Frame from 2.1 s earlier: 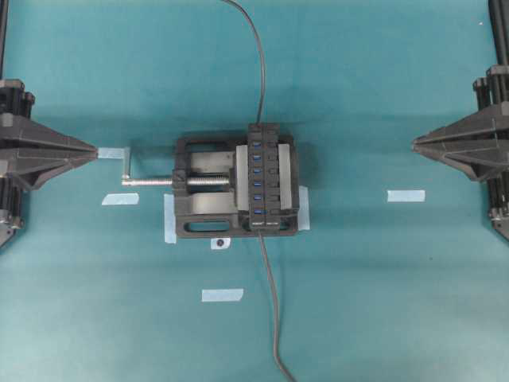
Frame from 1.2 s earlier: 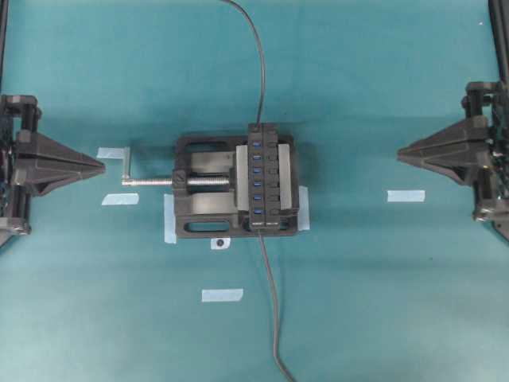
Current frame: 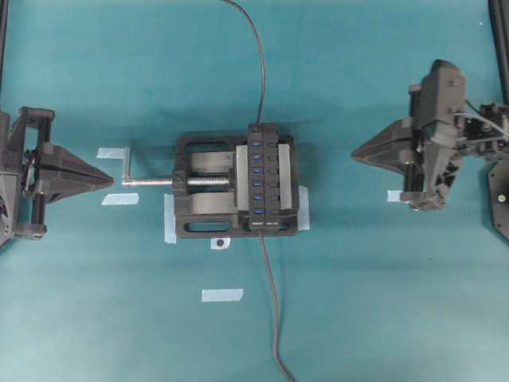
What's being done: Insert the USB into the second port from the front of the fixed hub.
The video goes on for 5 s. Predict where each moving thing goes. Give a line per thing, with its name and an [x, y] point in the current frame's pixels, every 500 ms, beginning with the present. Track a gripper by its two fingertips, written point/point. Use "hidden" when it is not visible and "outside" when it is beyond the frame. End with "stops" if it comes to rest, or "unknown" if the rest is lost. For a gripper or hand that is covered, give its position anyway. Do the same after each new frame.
robot's right gripper: [355, 155]/[355, 154] [332, 151]/[332, 151] [306, 137]/[306, 137] [290, 128]/[291, 127] [275, 120]/[275, 120] [268, 120]/[269, 119] [264, 135]/[269, 104] [256, 142]/[263, 99] [250, 142]/[257, 99] [250, 131]/[253, 110] [249, 128]/[250, 124]

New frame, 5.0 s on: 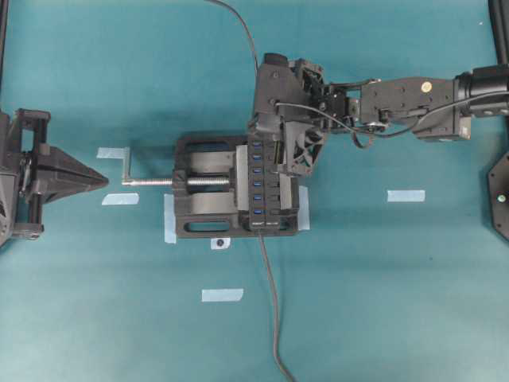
black USB plug with cable: [257, 128] [256, 127] [258, 122] [256, 131] [256, 140] [255, 150] hidden hidden hidden hidden [256, 194]
robot's right gripper: [249, 128]/[249, 124] [252, 128]/[253, 124] [253, 122]/[254, 119] [255, 136]/[255, 132] [252, 148]/[253, 144] [252, 156]/[253, 153] [249, 177]/[250, 173] [248, 186]/[249, 183] [249, 190]/[249, 187] stops

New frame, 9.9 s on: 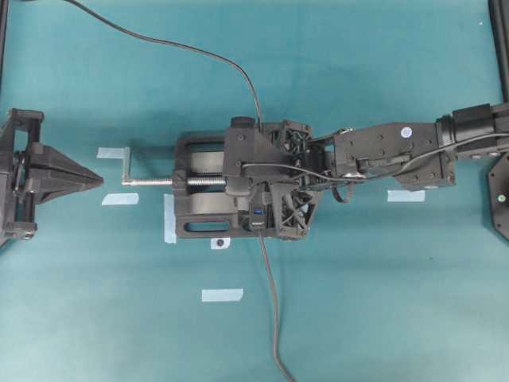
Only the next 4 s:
robot's right gripper: [254, 194]/[254, 191] [248, 206]/[250, 180] [248, 215]/[251, 171] [255, 214]/[258, 170] [276, 208]/[278, 162] [292, 206]/[295, 158] [301, 201]/[303, 153] [305, 201]/[307, 153] [306, 201]/[307, 154]

